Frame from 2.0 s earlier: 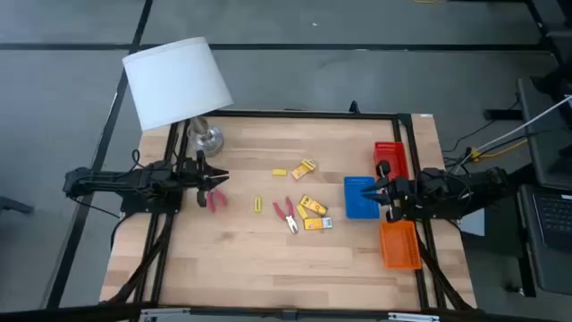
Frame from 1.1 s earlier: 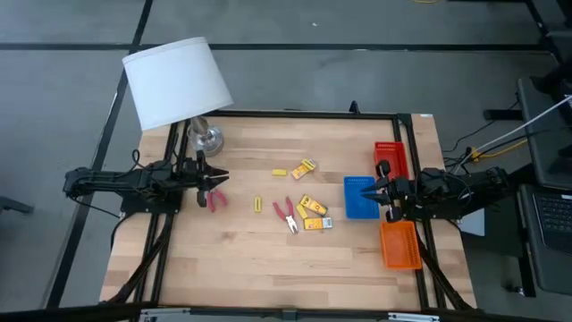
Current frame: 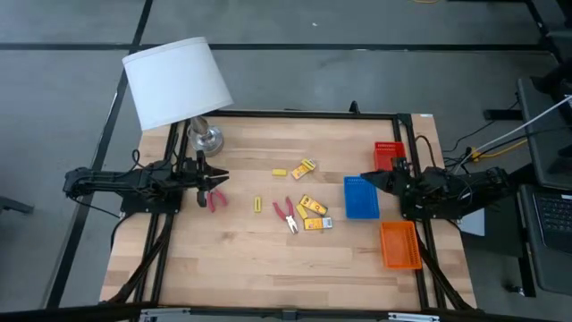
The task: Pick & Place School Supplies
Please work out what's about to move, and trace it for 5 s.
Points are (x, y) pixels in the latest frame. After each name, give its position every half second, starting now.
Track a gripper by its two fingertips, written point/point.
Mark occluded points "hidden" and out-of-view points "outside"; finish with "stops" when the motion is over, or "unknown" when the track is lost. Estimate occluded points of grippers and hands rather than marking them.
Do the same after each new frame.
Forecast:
robot's left gripper: (230, 173)/(230, 178) (226, 165)/(227, 168) (199, 150)/(196, 153) (210, 200)/(206, 201) (215, 231)/(210, 235) (273, 206)/(275, 212) (235, 190)/(239, 194) (234, 234)/(237, 239) (234, 223)/(236, 230) (236, 207)/(237, 214) (237, 210)/(239, 217)
robot's right gripper: (362, 174)/(361, 174) (374, 158)/(373, 158) (378, 156)/(376, 155) (382, 171)/(379, 170) (383, 187)/(380, 185) (359, 225)/(356, 223) (340, 227)/(340, 223) (314, 223)/(317, 219) (312, 213)/(320, 202) stops

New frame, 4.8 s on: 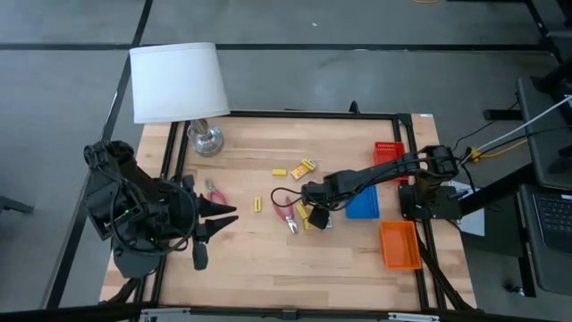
yellow carton: (313, 205) (313, 205) hidden hidden hidden hidden hidden hidden (389, 242) (387, 243) hidden
robot's left gripper: (237, 209)/(238, 216) (238, 210)/(239, 217) (238, 210)/(239, 217) (238, 211)/(239, 217) (235, 210)/(236, 217) (224, 209)/(226, 216) (222, 212)/(224, 219) (224, 209)/(226, 216) (225, 209)/(227, 215) (225, 206)/(227, 213) (227, 204)/(229, 211)
robot's right gripper: (318, 213)/(323, 202) (315, 213)/(320, 202) (316, 211)/(320, 202) (306, 203)/(311, 197) (322, 213)/(327, 205) (368, 253)/(371, 243) (400, 253)/(406, 245) (399, 250)/(408, 246) (390, 245)/(400, 240) (368, 247)/(380, 241) (319, 239)/(323, 224)

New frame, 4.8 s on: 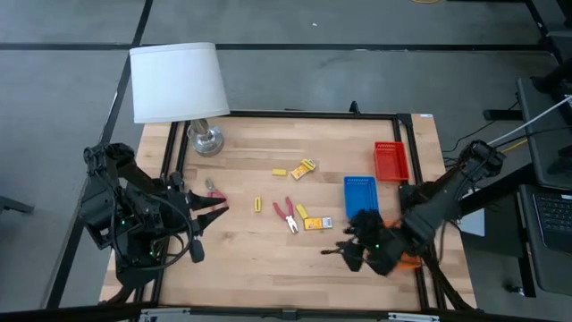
yellow carton: (318, 224) hidden hidden hidden (317, 223) (318, 227) (338, 249) (383, 240) (393, 240) stops
robot's left gripper: (226, 201)/(228, 208) (229, 218)/(232, 224) (231, 222)/(233, 229) (231, 223)/(233, 230) (231, 223)/(233, 230) (231, 223)/(233, 229) (230, 222)/(233, 228) (229, 216)/(232, 223) (229, 213)/(231, 220) (229, 209)/(231, 216) (229, 209)/(231, 215)
robot's right gripper: (334, 242)/(341, 230) (316, 237)/(315, 222) (317, 230)/(316, 216) (321, 230)/(320, 216) (320, 229)/(321, 216) (314, 237)/(317, 228) (340, 259)/(345, 251) (385, 246)/(394, 242) (397, 244)/(407, 240) stops

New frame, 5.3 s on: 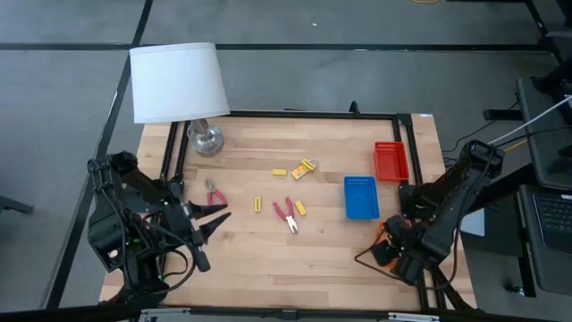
yellow carton: (303, 169) (303, 169) (303, 169) (303, 169) (303, 169) (303, 169) (307, 172) (320, 188) (313, 217) (310, 225) (310, 226)
small yellow eraser: (308, 165) (308, 165) (308, 165) (308, 165) (308, 165) (308, 165) (312, 167) (324, 177) (315, 179) stops
robot's left gripper: (228, 206)/(231, 212) (240, 200)/(244, 208) (278, 191)/(287, 205) (303, 178)/(308, 192) (295, 170)/(302, 181) (293, 170)/(299, 181) (294, 171)/(299, 178) (316, 189)/(318, 194) (305, 215)/(304, 222) (298, 225)/(295, 231) (298, 226)/(295, 232)
robot's right gripper: (382, 245)/(394, 238) (331, 225)/(339, 216) (339, 203)/(345, 194) (340, 198)/(345, 190) (338, 194)/(343, 186) (338, 191)/(344, 184) (338, 191)/(344, 184) (338, 192)/(343, 185) (343, 216)/(345, 203) (326, 240)/(323, 223) (316, 234)/(316, 216)

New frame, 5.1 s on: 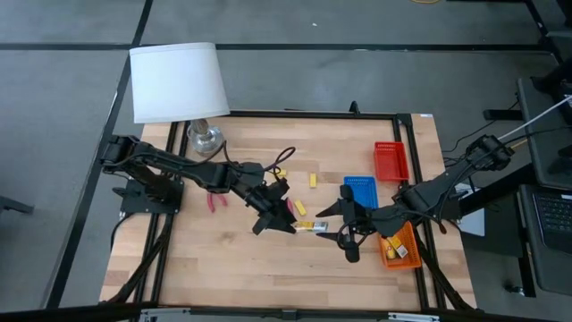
yellow carton: (310, 226) (311, 228) (313, 230) (330, 232) (372, 235) (398, 238) (401, 241) (402, 241) hidden hidden hidden
robot's left gripper: (298, 226)/(295, 232) (297, 226)/(295, 232) (294, 234)/(288, 238) (272, 238)/(270, 250) (258, 235)/(262, 250) (259, 230)/(264, 246) (260, 227)/(265, 242) (260, 227)/(265, 242) (267, 208)/(275, 223) (218, 194)/(230, 195) (220, 194)/(231, 192)
robot's right gripper: (316, 234)/(316, 216) (317, 231)/(316, 223) (315, 231)/(315, 225) (335, 249)/(334, 246) (387, 252)/(388, 250) (414, 244)/(416, 242) (411, 243)/(413, 241) (393, 262)/(401, 253) (350, 241)/(356, 233) (350, 224)/(354, 219) (340, 222)/(344, 215)

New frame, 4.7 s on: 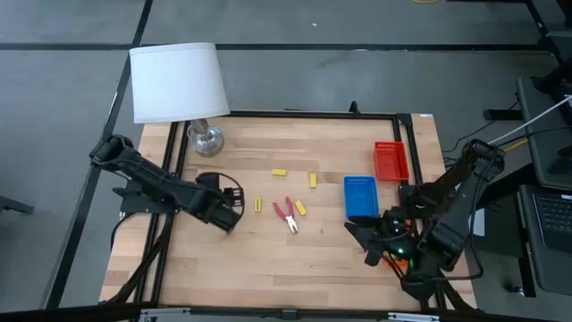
robot's left gripper: (218, 194)/(229, 193) (224, 201)/(235, 198) (225, 208)/(235, 205) (221, 200)/(229, 198) (222, 203)/(230, 200) (222, 202)/(229, 200) (242, 214)/(243, 214) (286, 228)/(286, 229) (287, 226)/(286, 227) (288, 223)/(288, 224) (289, 222)/(288, 223)
robot's right gripper: (345, 223)/(349, 216) (340, 222)/(344, 216) (339, 223)/(343, 216) (340, 221)/(344, 215) (340, 221)/(344, 215) (340, 222)/(344, 216) (341, 219)/(345, 213) (330, 216)/(334, 208) (315, 195)/(319, 189) (299, 190)/(302, 185) (293, 189)/(297, 184)

